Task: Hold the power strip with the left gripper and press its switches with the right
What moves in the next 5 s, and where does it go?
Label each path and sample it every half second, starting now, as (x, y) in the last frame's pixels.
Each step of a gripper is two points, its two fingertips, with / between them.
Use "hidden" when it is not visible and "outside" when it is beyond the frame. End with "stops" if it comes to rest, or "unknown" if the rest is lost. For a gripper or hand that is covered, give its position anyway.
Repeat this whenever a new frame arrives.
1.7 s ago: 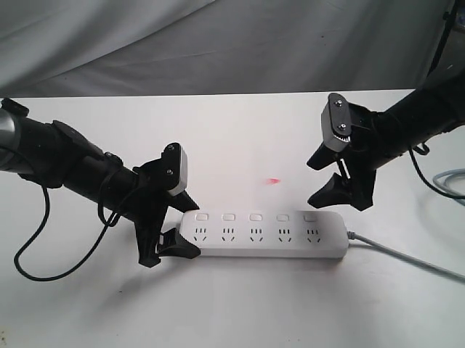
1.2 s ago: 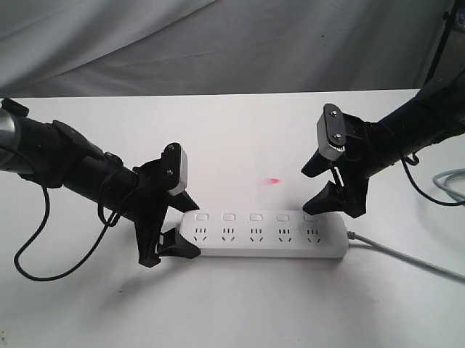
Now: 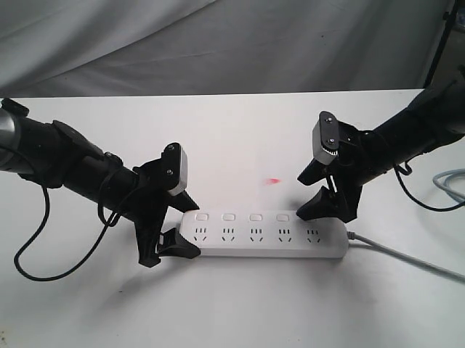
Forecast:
right gripper: (298, 179)/(296, 213) (299, 177)/(297, 211) (301, 177)/(298, 211) (304, 177)/(303, 212) (300, 175)/(301, 211) (288, 139)/(287, 173) (275, 102)/(272, 134) (279, 51)/(277, 66) (277, 33)/(279, 43) (288, 41)/(291, 51) (312, 57)/(315, 66)

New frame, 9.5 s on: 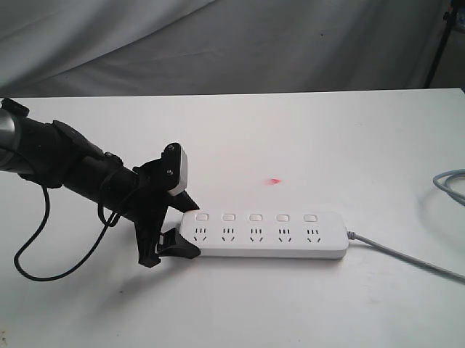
left gripper: (199, 209)/(200, 252) (199, 209)/(200, 252) (199, 209)/(198, 254) (195, 184)/(197, 237) (190, 141)/(195, 207) (179, 122)/(181, 139) (167, 99)/(170, 107) outside outside outside outside

